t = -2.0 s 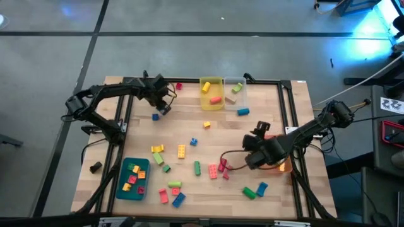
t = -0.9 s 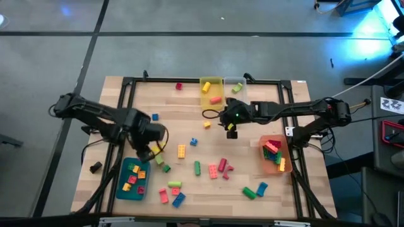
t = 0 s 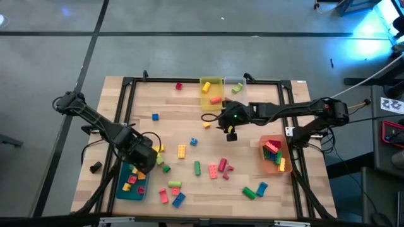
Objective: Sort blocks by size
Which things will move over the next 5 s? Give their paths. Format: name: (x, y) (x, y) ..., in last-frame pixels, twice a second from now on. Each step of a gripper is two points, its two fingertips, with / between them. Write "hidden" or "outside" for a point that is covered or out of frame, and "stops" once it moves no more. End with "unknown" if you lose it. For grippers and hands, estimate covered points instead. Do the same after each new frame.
small yellow brick: (206, 125) (206, 125) (206, 125) (204, 124) (200, 124) (193, 128) (193, 128) hidden hidden hidden hidden
robot's left gripper: (137, 161)/(143, 167) (157, 148)/(161, 155) (158, 146)/(162, 153) (163, 135)/(168, 142) (180, 130)/(184, 138) (188, 126)/(190, 134) (190, 126)/(191, 132) (191, 129)/(191, 132) (182, 136)/(182, 139) (153, 168)/(153, 170) (135, 173)/(137, 175)
robot's right gripper: (217, 127)/(216, 119) (208, 128)/(207, 121) (208, 128)/(207, 121) (207, 126)/(207, 123) (200, 126)/(200, 122) (192, 131)/(191, 126) (191, 132)/(190, 127) (192, 133)/(191, 127) (195, 134)/(195, 125) (197, 145)/(197, 135) (194, 144)/(195, 134)

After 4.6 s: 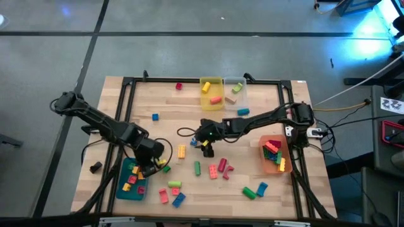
small blue brick: (194, 142) (194, 142) (194, 142) (192, 142) (187, 141) (179, 139) (176, 140) (175, 141) (174, 142) (171, 147) (169, 149)
robot's left gripper: (148, 170)/(149, 173) (133, 173)/(134, 176) (136, 165)/(140, 170) (142, 163)/(146, 168) (166, 144)/(169, 150) (172, 135)/(174, 142) (173, 135)/(176, 142) (173, 136)/(175, 143) (174, 139)/(175, 143) (173, 143)/(174, 146) (156, 156)/(157, 159)
robot's right gripper: (195, 147)/(195, 137) (194, 144)/(194, 135) (194, 145)/(195, 136) (192, 146)/(192, 142) (188, 145)/(188, 140) (179, 144)/(179, 139) (176, 144)/(175, 140) (174, 146)/(174, 141) (174, 146)/(173, 141) (175, 148)/(174, 140) (183, 151)/(181, 142)

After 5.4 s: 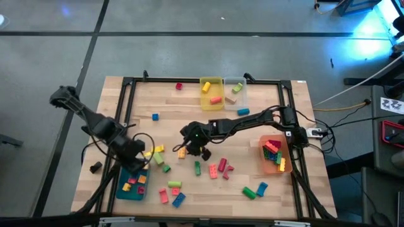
robot's left gripper: (133, 173)/(136, 175) (128, 177)/(132, 180) (134, 181)/(139, 184) (167, 144)/(171, 146) (180, 139)/(183, 142) (177, 148)/(181, 149) (177, 150)/(181, 151) (178, 147)/(182, 149) (179, 146)/(185, 148) stops
robot's right gripper: (187, 153)/(182, 147) (186, 153)/(180, 148) (187, 150)/(181, 146) (200, 138)/(195, 133) (223, 131)/(220, 124) (246, 131)/(244, 123) (246, 131)/(245, 123) (246, 131)/(244, 123) (245, 131)/(243, 123) (245, 131)/(243, 123) (251, 130)/(249, 122)

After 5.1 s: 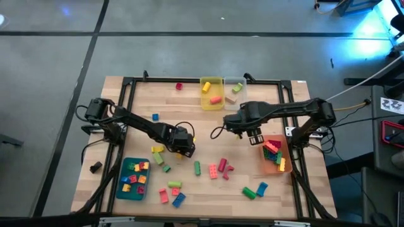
long yellow brick: (180, 151) hidden (218, 125) (216, 106) (215, 99) (217, 103) (217, 104) (218, 106) (228, 108) (241, 110) hidden
robot's left gripper: (182, 147)/(186, 150) (197, 144)/(200, 146) (219, 121)/(221, 124) (217, 99)/(219, 102) (216, 95)/(218, 99) (218, 100)/(221, 104) (219, 103)/(221, 107) (218, 104)/(221, 110) (218, 105)/(221, 112) stops
robot's right gripper: (252, 129)/(250, 121) (252, 121)/(252, 113) (245, 115)/(250, 108) (228, 116)/(232, 109) (219, 108)/(225, 102) (214, 109)/(220, 104) (215, 107)/(219, 104) (216, 109)/(219, 106) (226, 108)/(228, 105) (240, 119)/(242, 116) (257, 148)/(259, 146)

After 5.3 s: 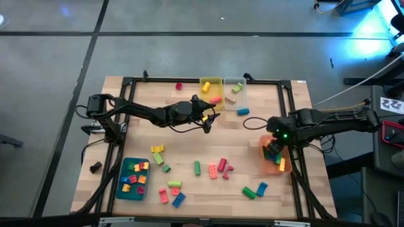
robot's left gripper: (216, 106)/(220, 113) (216, 106)/(220, 113) (216, 106)/(220, 113) (207, 103)/(210, 111) (192, 101)/(197, 108) stops
robot's right gripper: (272, 151)/(274, 149) (272, 151)/(276, 148) (256, 147)/(258, 143) (239, 141)/(238, 135) (234, 155)/(231, 149) (232, 171)/(228, 165) (229, 174)/(225, 169) (234, 171)/(230, 166) (232, 170)/(230, 167) (233, 156)/(231, 153) (234, 124)/(233, 120)

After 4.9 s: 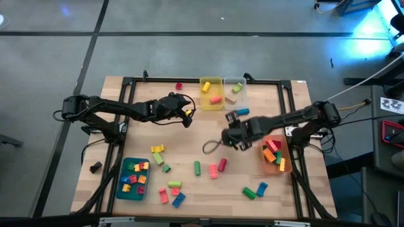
robot's left gripper: (191, 103)/(196, 109) (191, 103)/(196, 109) (192, 107)/(196, 115) (181, 115)/(184, 124) (172, 118)/(173, 127) (168, 118)/(169, 127) (162, 115)/(164, 123) (159, 110)/(161, 119) stops
robot's right gripper: (233, 130)/(231, 126) (239, 101)/(238, 97) (238, 93)/(238, 89) (238, 94)/(238, 88) (232, 103)/(232, 97) (228, 132)/(226, 126) (227, 159)/(223, 152) (226, 168)/(222, 162) (226, 167)/(221, 162) (220, 156)/(217, 152) (215, 118)/(212, 114)

